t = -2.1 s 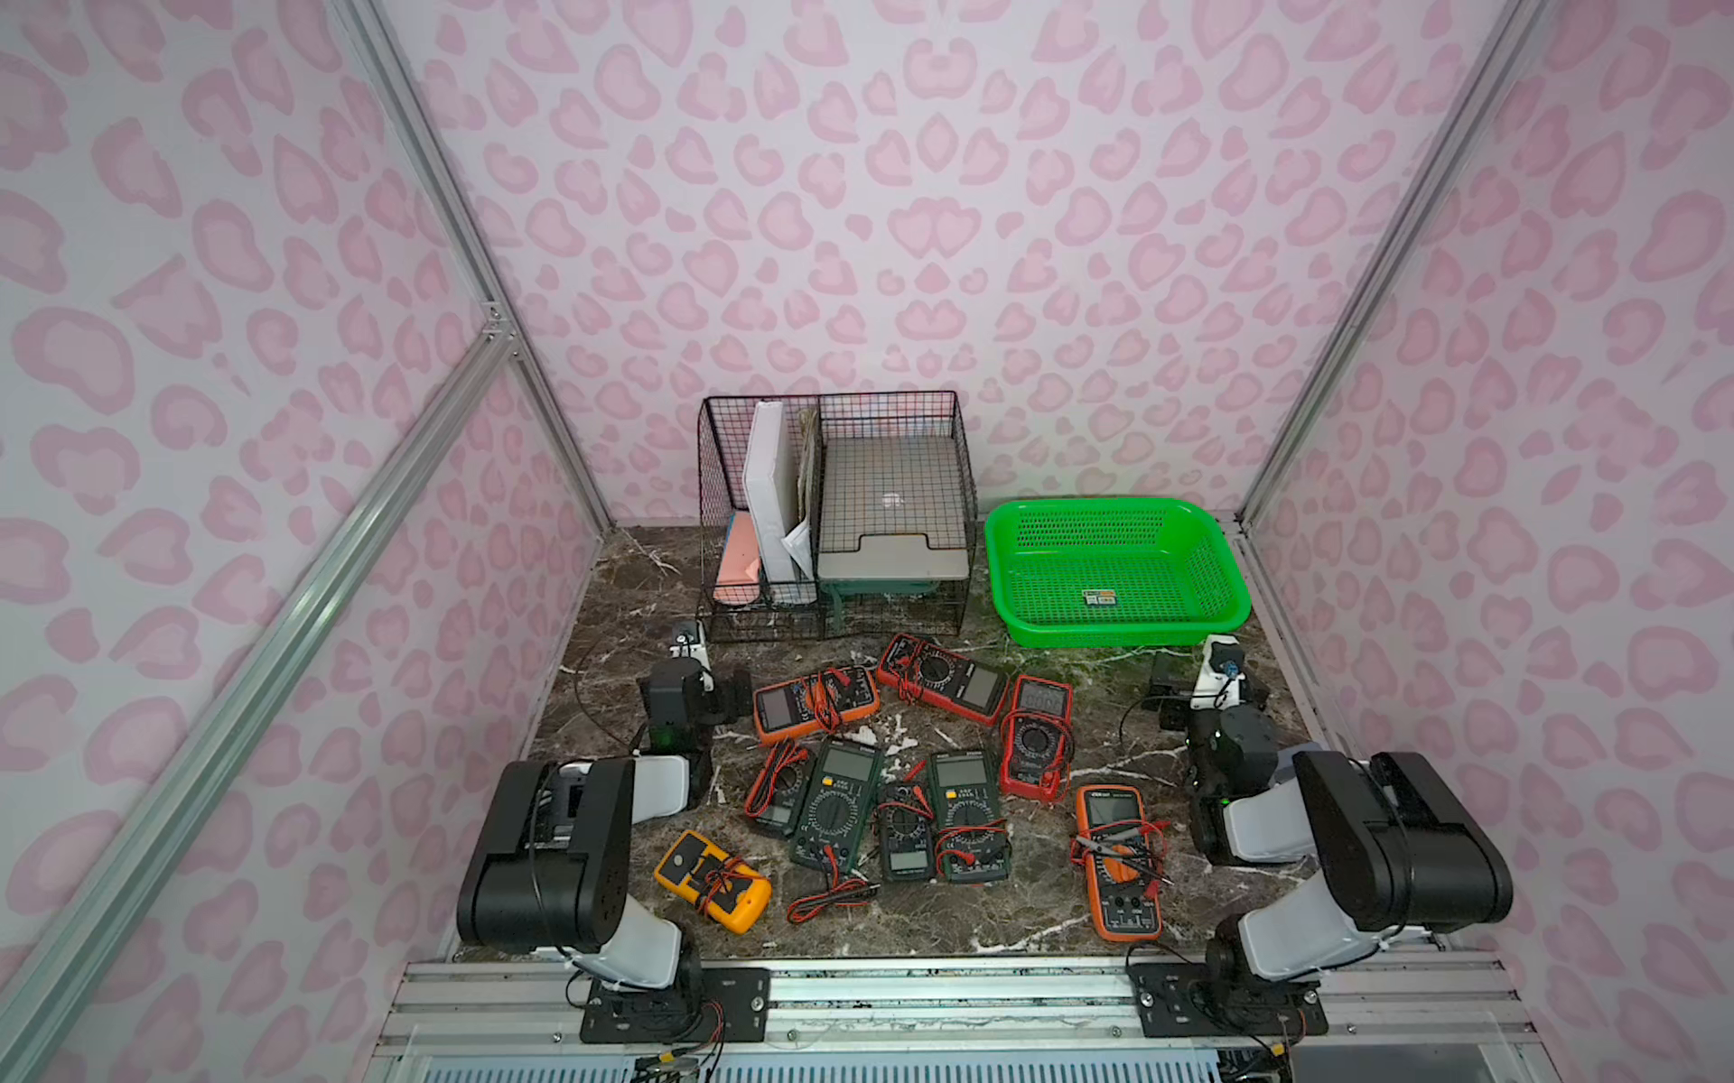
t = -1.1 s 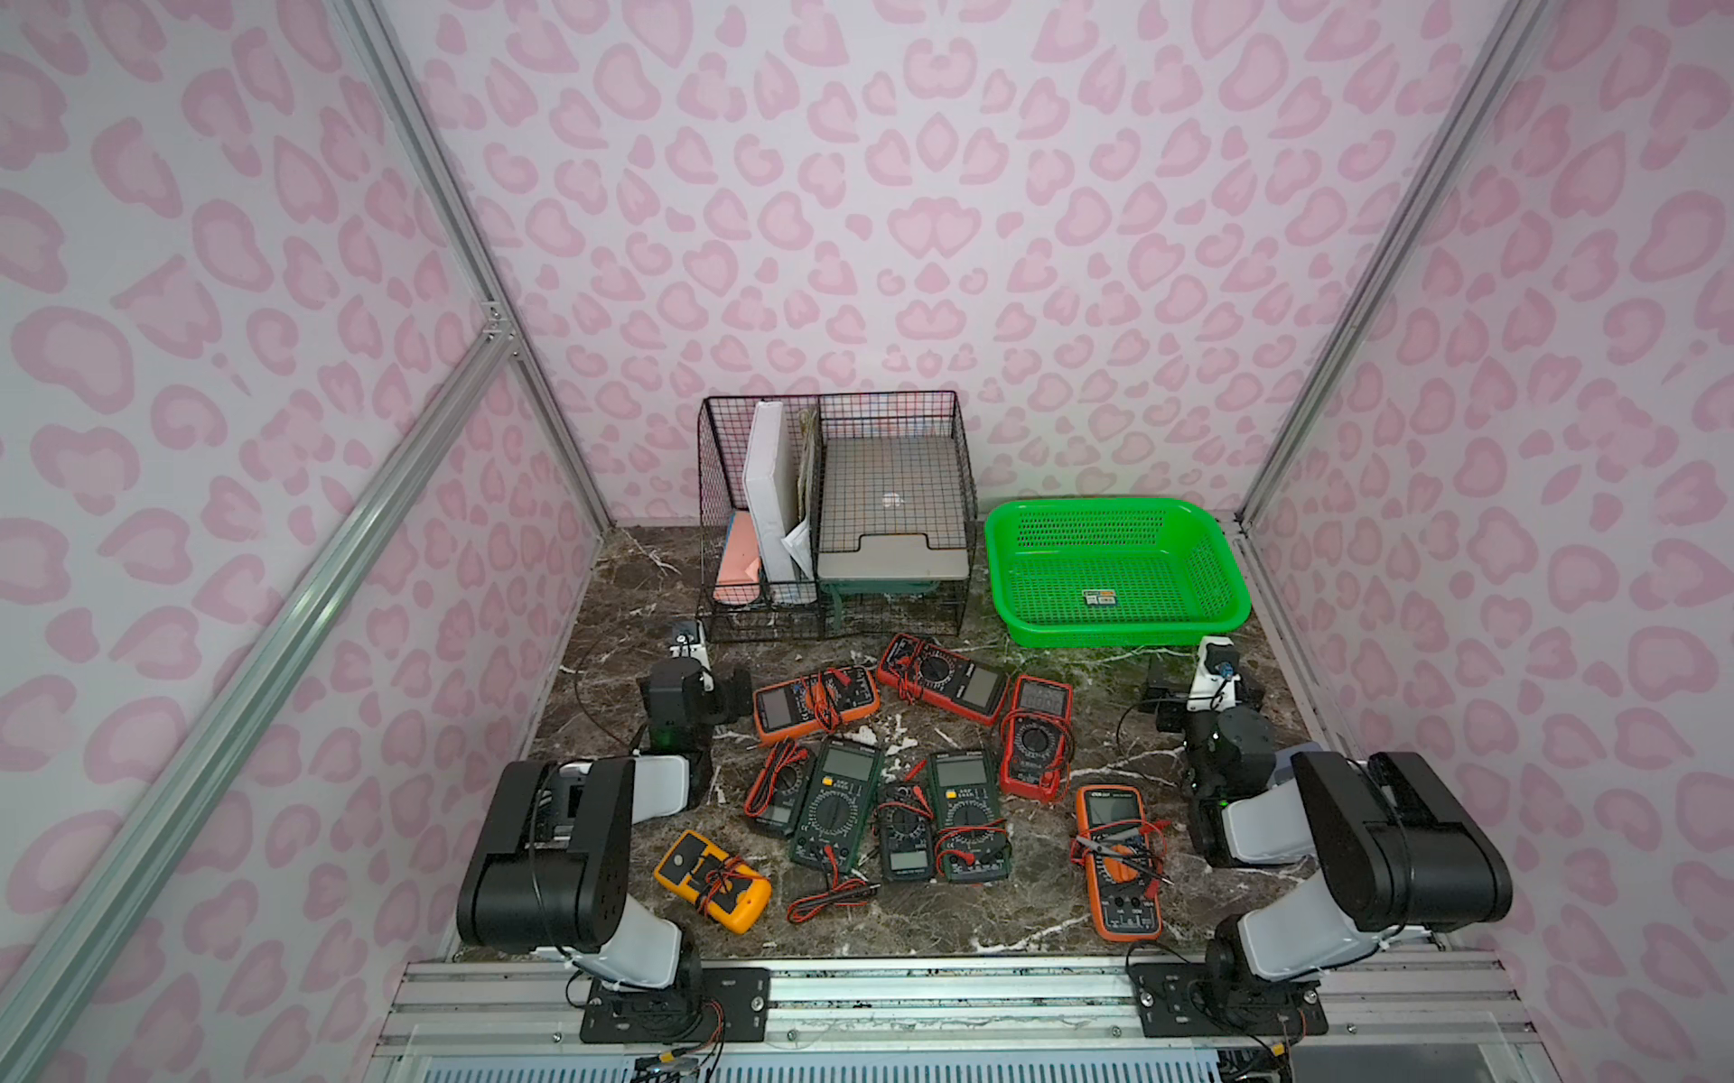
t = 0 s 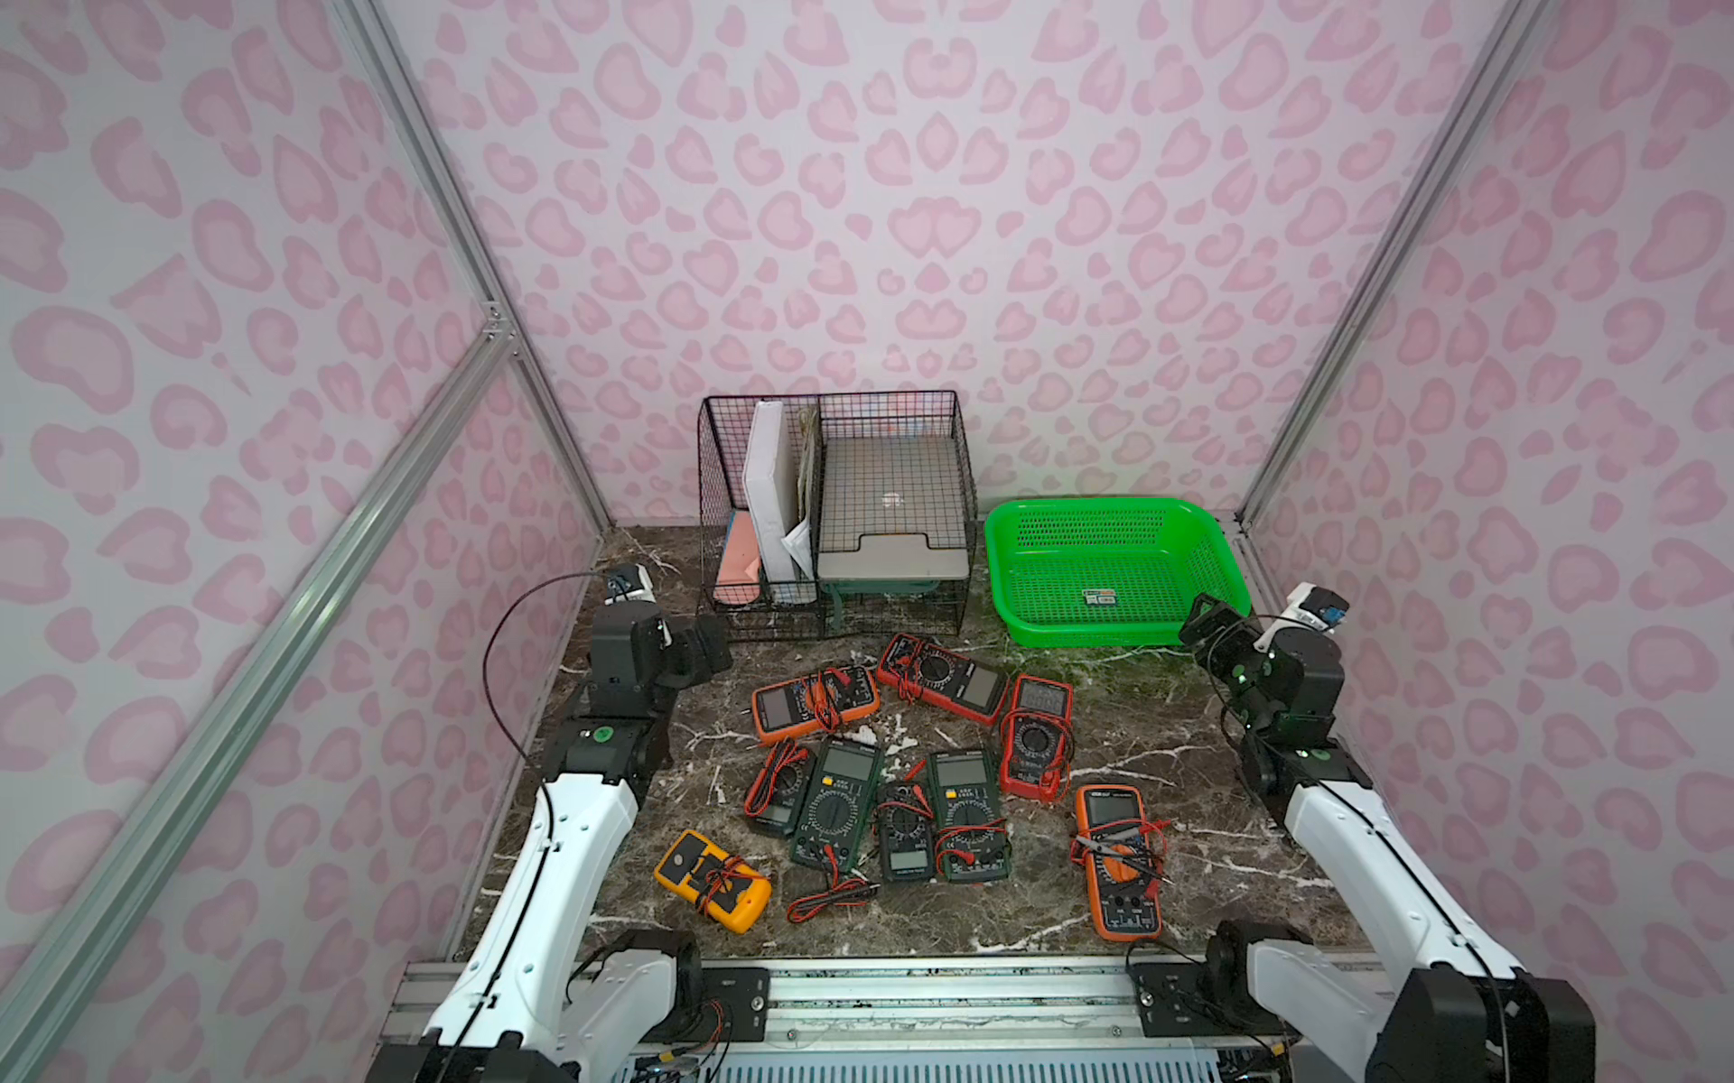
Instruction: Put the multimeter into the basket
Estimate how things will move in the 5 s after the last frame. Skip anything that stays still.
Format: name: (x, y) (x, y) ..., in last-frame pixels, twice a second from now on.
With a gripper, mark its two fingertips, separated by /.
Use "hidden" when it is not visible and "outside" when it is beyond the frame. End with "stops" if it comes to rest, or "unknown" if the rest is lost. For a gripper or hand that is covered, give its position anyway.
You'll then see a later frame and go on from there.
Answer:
orange multimeter: (1116, 861) (1116, 861) (1116, 861) (1116, 861) (1116, 861) (1116, 861) (1114, 863) (1111, 866) (1111, 869) (1111, 839) (1101, 725)
robot's left gripper: (637, 641)/(711, 620) (667, 707)/(738, 675) (709, 740)/(776, 705) (765, 740)/(832, 712) (797, 733)/(864, 710) (805, 728)/(871, 706) (812, 725)/(878, 703) (813, 731)/(879, 710) (814, 730)/(879, 710) (821, 709)/(886, 687) (825, 673)/(892, 653)
robot's right gripper: (1200, 597)/(1254, 637) (1137, 601)/(1188, 634) (1101, 707)/(1161, 730) (1099, 814)/(1170, 838) (1092, 838)/(1167, 860) (1080, 841)/(1154, 862) (1079, 843)/(1153, 866) (1078, 880)/(1154, 899) (1075, 878)/(1139, 895) (1076, 850)/(1136, 870) (1079, 723)/(1137, 745)

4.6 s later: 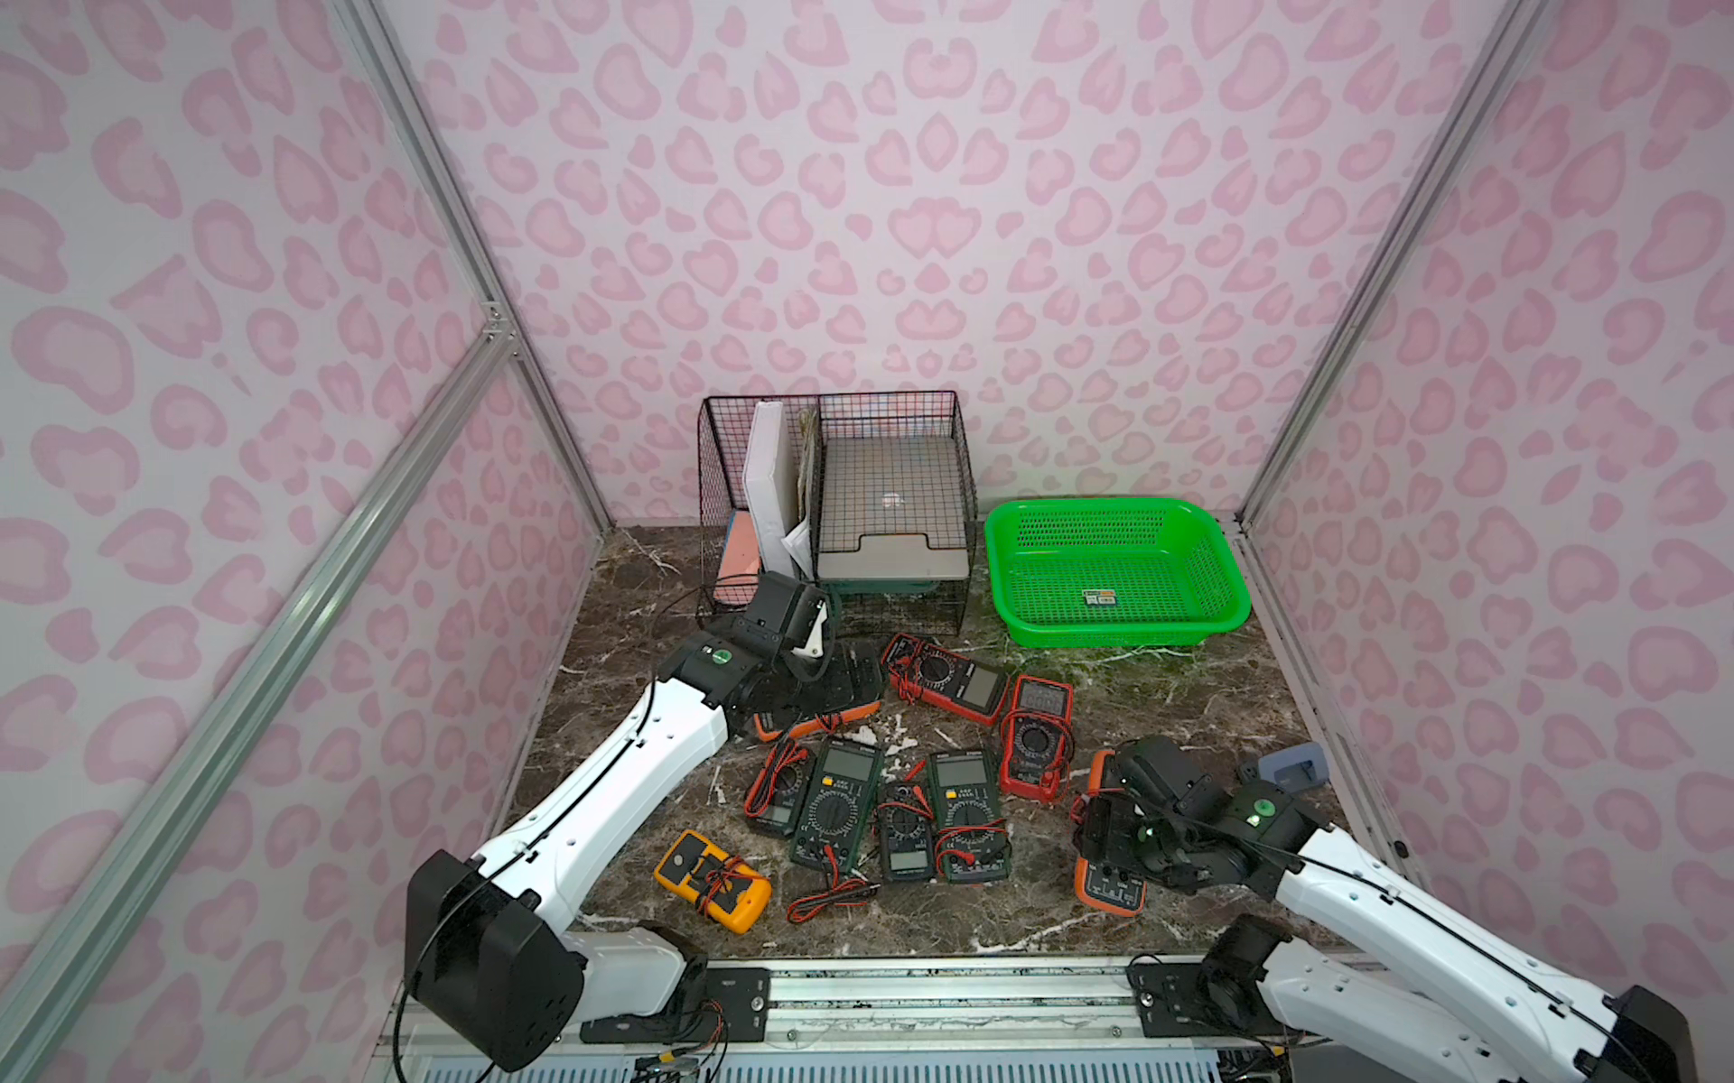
orange multimeter: (1111, 834) (1100, 708) (1080, 592) (1060, 539) (1045, 553) (1035, 573) (1032, 577) (1028, 575) (1011, 571) (983, 572) (943, 574)
green plastic basket: (1114, 569) (1114, 569) (1114, 569) (1114, 569) (1114, 569) (1114, 569) (1114, 569) (1109, 568) (1095, 565) (1067, 564) (1023, 566)
black wire desk organizer: (837, 514) (837, 514) (837, 514) (837, 514) (837, 514) (837, 514) (837, 514) (837, 514) (834, 514) (810, 515) (766, 517)
robot's left gripper: (823, 703)/(888, 681) (823, 668)/(891, 649) (819, 631)/(888, 617) (818, 615)/(885, 604) (820, 626)/(886, 613) (824, 630)/(889, 616) (828, 629)/(892, 614) (828, 630)/(892, 615) (825, 629)/(889, 616) stops
robot's right gripper: (1077, 841)/(1138, 861) (1073, 705)/(1130, 726) (1055, 595)/(1106, 616) (1031, 537)/(1079, 551) (1026, 572)/(1073, 581) (1007, 591)/(1054, 597) (1006, 588)/(1062, 595) (1013, 586)/(1069, 596) (989, 582)/(1033, 591) (958, 588)/(1003, 595) (916, 589)/(959, 598)

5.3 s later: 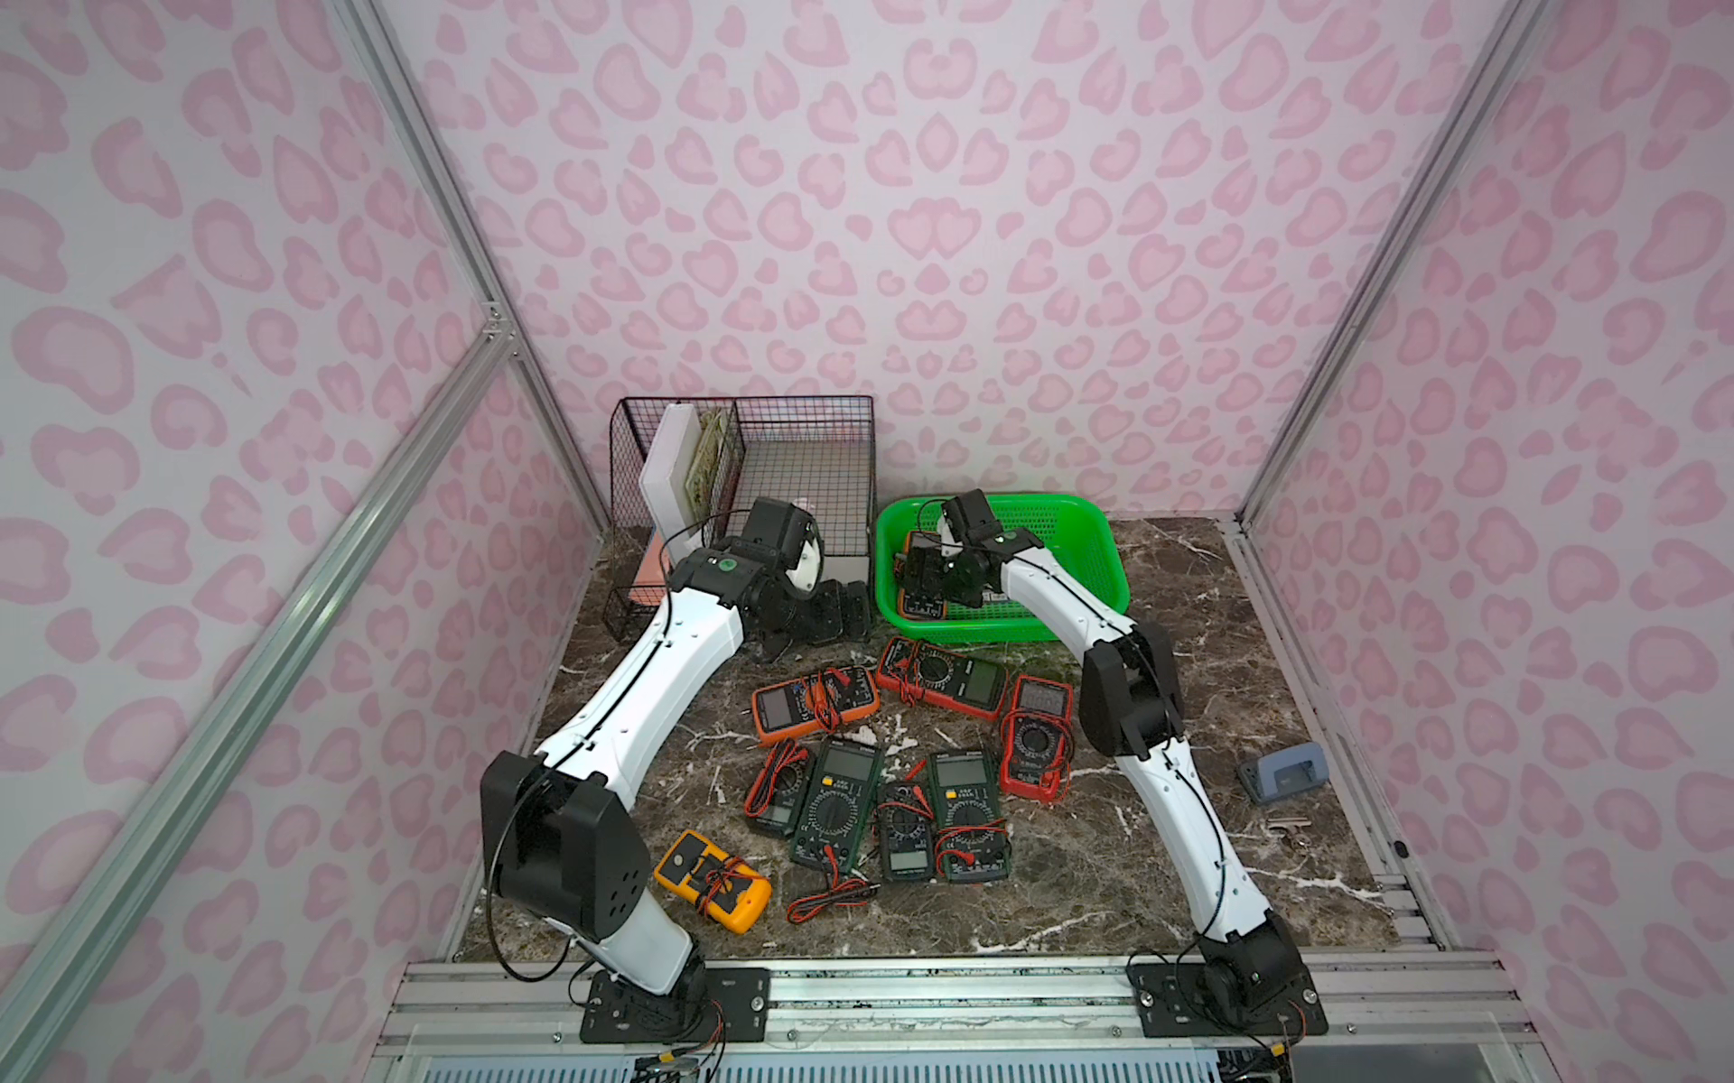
red multimeter: (1035, 736) (1035, 736) (1035, 736) (1035, 736) (1035, 736) (1035, 736) (1036, 738) (1037, 739) (1045, 714) (1043, 650) (1035, 566)
robot's left gripper: (812, 641)/(876, 624) (814, 642)/(878, 625) (813, 651)/(877, 635) (846, 679)/(911, 665) (849, 689)/(915, 673) (849, 688)/(915, 675) (847, 683)/(914, 670) (843, 672)/(908, 658) (841, 656)/(905, 641) (846, 637)/(908, 622) (847, 634)/(909, 622)
robot's right gripper: (898, 582)/(943, 595) (910, 563)/(962, 578) (949, 550)/(1007, 565) (1021, 662)/(1086, 679) (1011, 729)/(1077, 747) (1000, 732)/(1066, 751) (1002, 744)/(1061, 758) (1004, 745)/(1059, 758) (1022, 744)/(1080, 757) (1011, 656)/(1069, 666) (1004, 574)/(1059, 585)

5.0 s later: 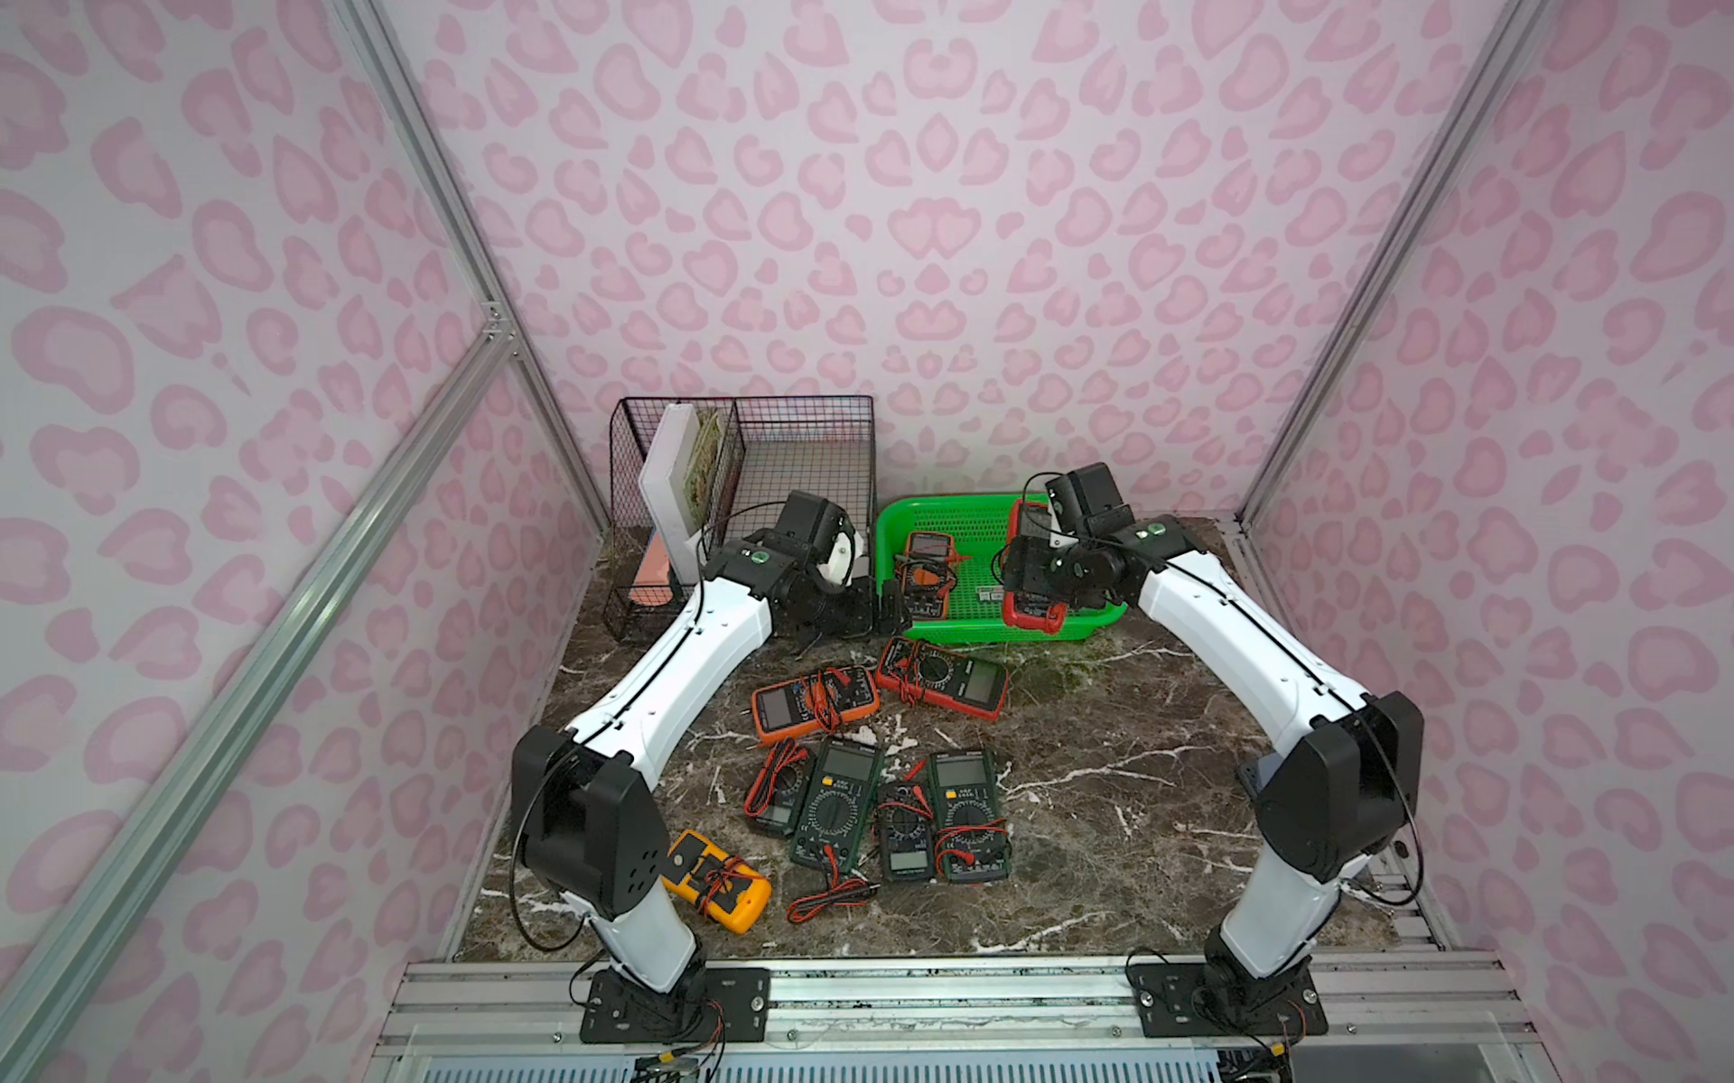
red multimeter: (1035, 566) (1024, 536) (1008, 552) (994, 567) stops
robot's left gripper: (847, 634)/(909, 622) (847, 632)/(910, 622) (845, 634)/(909, 624) (845, 640)/(908, 630) (843, 649)/(906, 638) (844, 651)/(907, 641) (842, 654)/(905, 644) (841, 657)/(904, 647) (837, 663)/(900, 653) (828, 682)/(891, 667) (821, 690)/(885, 671)
robot's right gripper: (1004, 574)/(1059, 585) (996, 542)/(1046, 553) (983, 551)/(1030, 558) (970, 573)/(1016, 579) (956, 569)/(1012, 575) (972, 554)/(1027, 566) (961, 556)/(1011, 575) (953, 549)/(1002, 569) (975, 525)/(1028, 546) (981, 585)/(1040, 598) (988, 678)/(1048, 683)

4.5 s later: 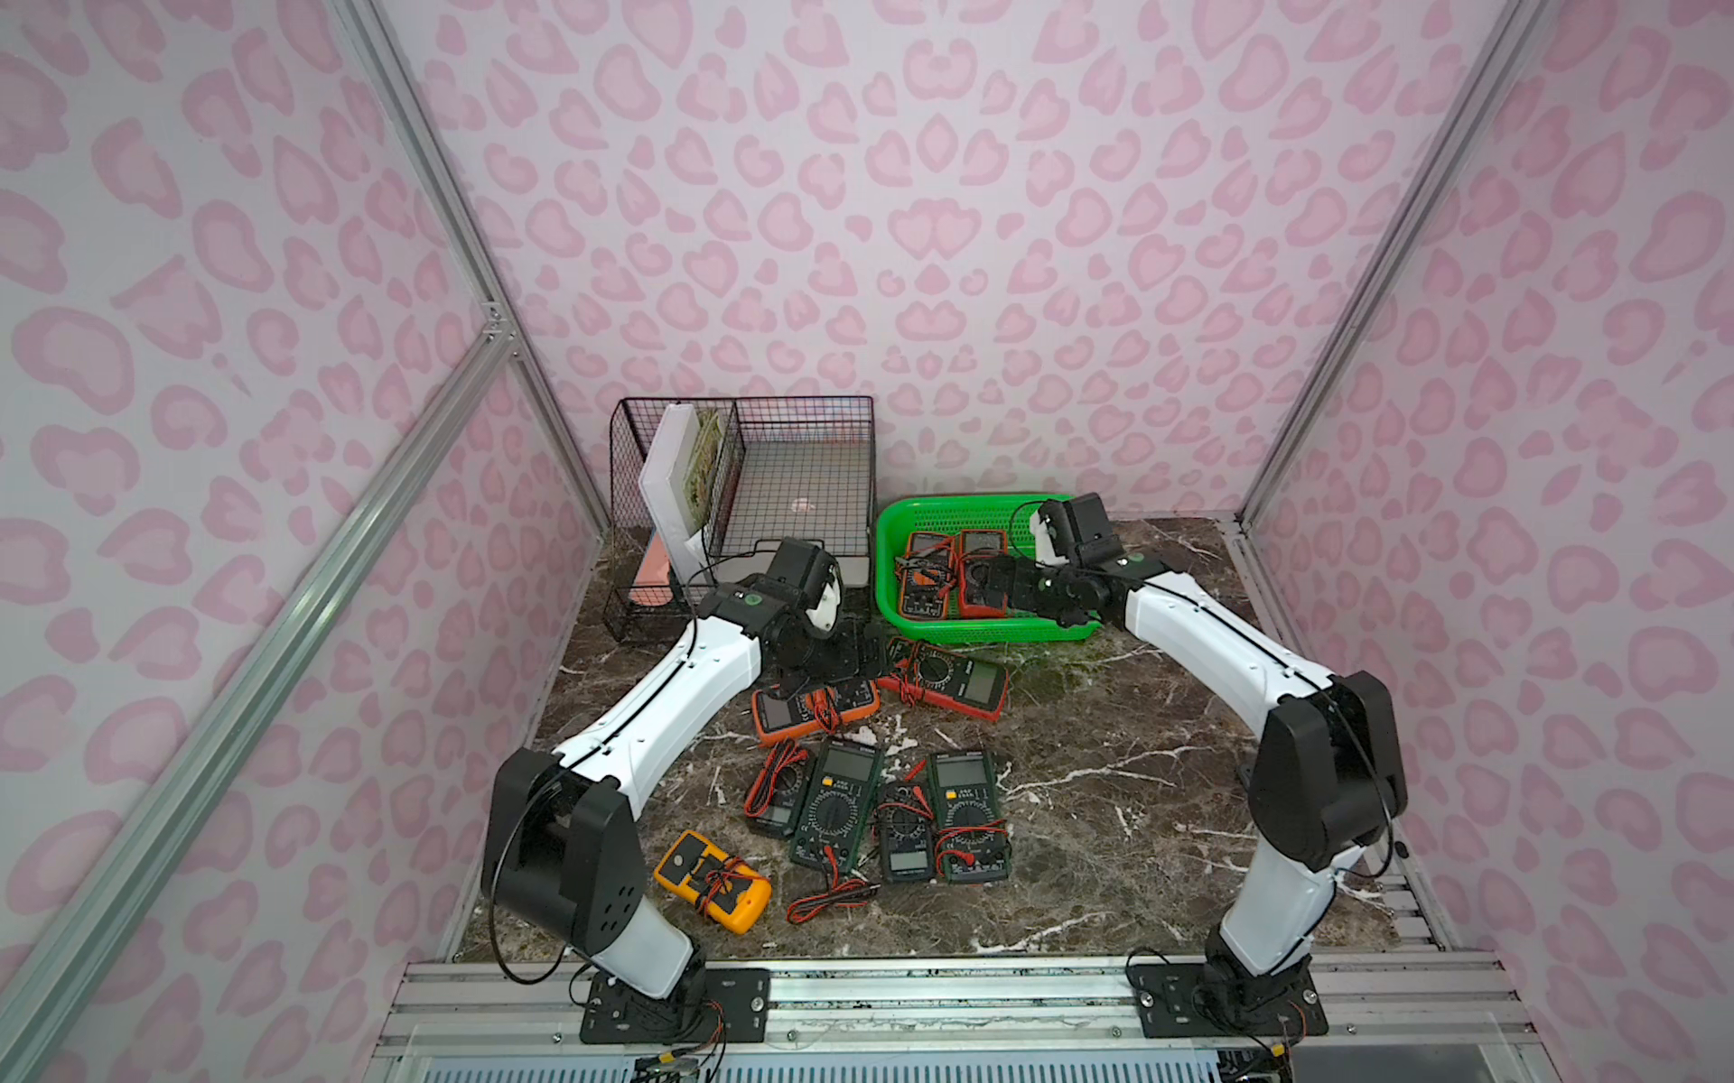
red multimeter: (943, 677) (943, 677) (943, 677) (943, 677) (943, 677) (943, 677) (943, 677) (946, 680) (978, 690) (1021, 700) (1036, 702)
robot's left gripper: (828, 682)/(891, 667) (821, 690)/(885, 671) (830, 695)/(892, 676) (856, 665)/(917, 658) (879, 649)/(939, 652) (883, 641)/(942, 648) (882, 649)/(940, 656) (885, 660)/(942, 666) (917, 677)/(973, 686) (962, 692)/(1020, 704) (970, 694)/(1028, 707)
robot's right gripper: (981, 586)/(1040, 598) (988, 678)/(1048, 683) (969, 662)/(1026, 667) (979, 669)/(1036, 673) (999, 673)/(1057, 680) (1003, 673)/(1060, 679) (1025, 674)/(1085, 684) (1035, 678)/(1095, 688) (1041, 683)/(1102, 695) (1055, 679)/(1113, 698) (1065, 673)/(1121, 696)

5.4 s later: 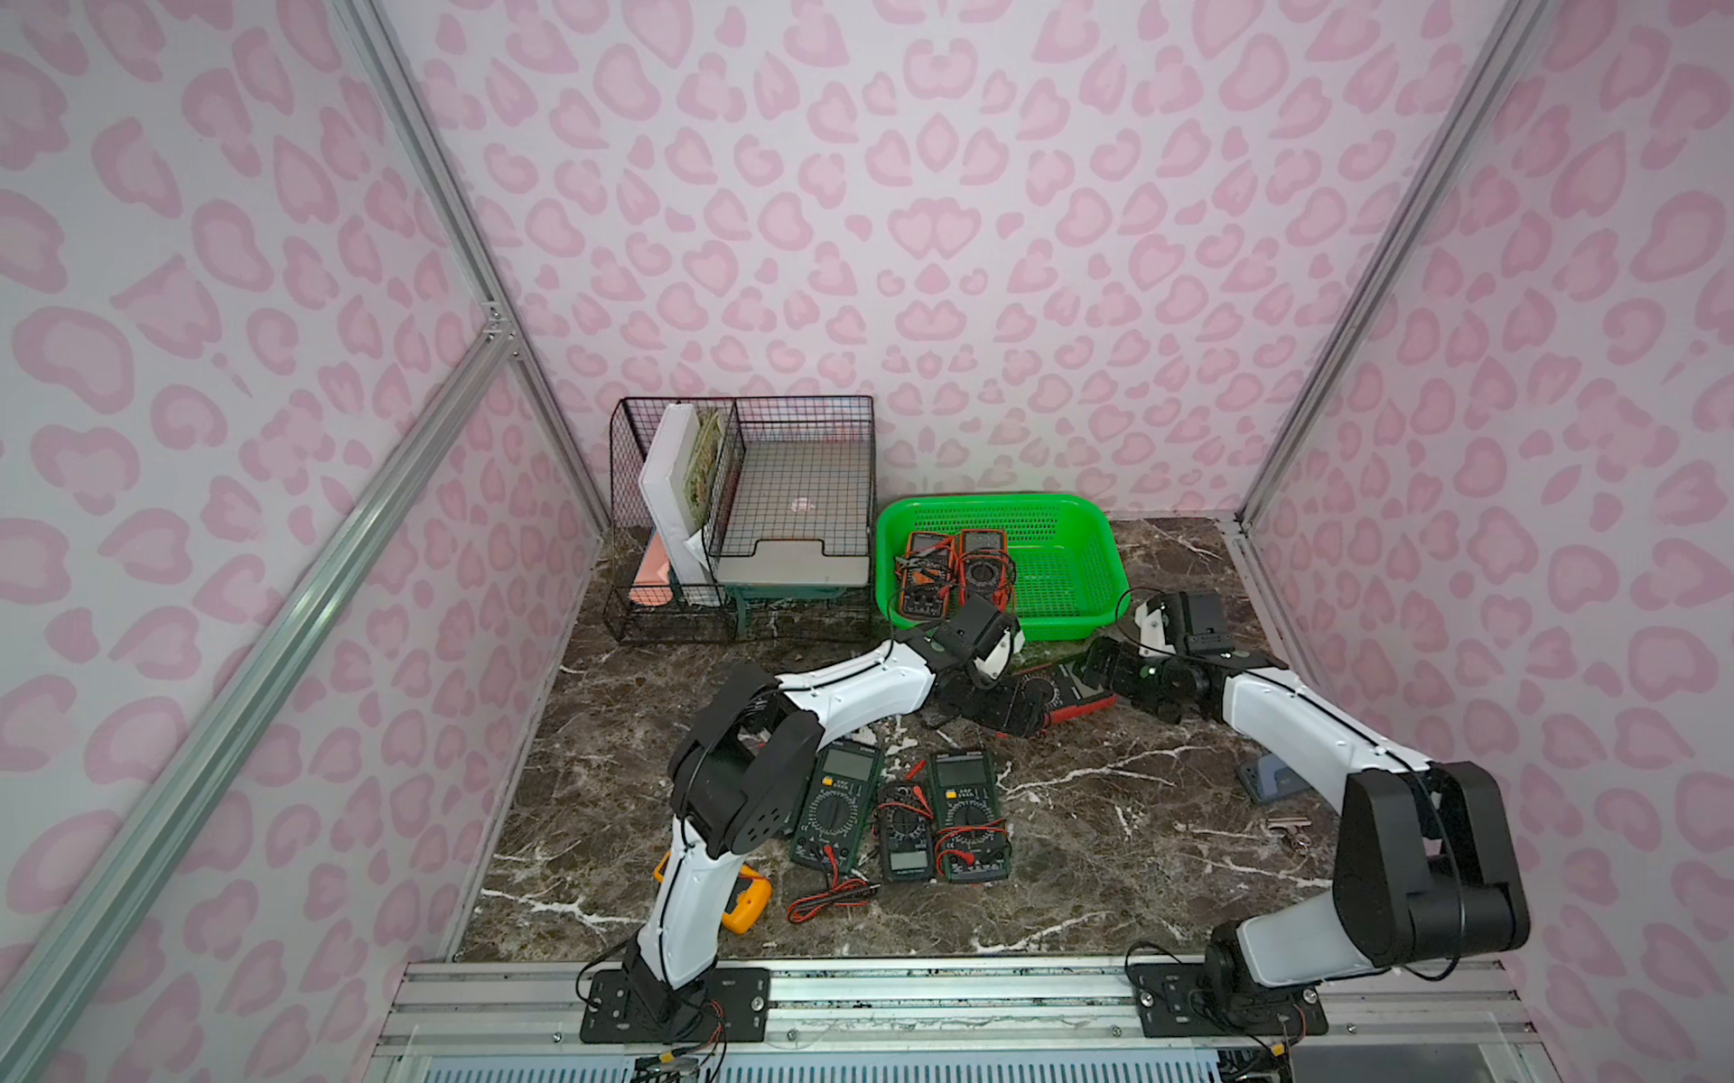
robot's left gripper: (985, 710)/(1043, 725) (1000, 713)/(1060, 739) (974, 683)/(1030, 710) (999, 700)/(1054, 727) (1036, 750)/(1097, 781) (975, 711)/(1044, 737) (848, 712)/(922, 732) (800, 721)/(873, 725) stops
robot's right gripper: (1075, 668)/(1130, 694) (1094, 676)/(1148, 707) (1092, 681)/(1145, 716) (1098, 694)/(1152, 729) (1107, 702)/(1163, 737) (1104, 693)/(1162, 726) (1059, 697)/(1124, 717) (1017, 695)/(1084, 700) (1028, 705)/(1096, 705) (1026, 682)/(1092, 683) (1024, 690)/(1087, 690)

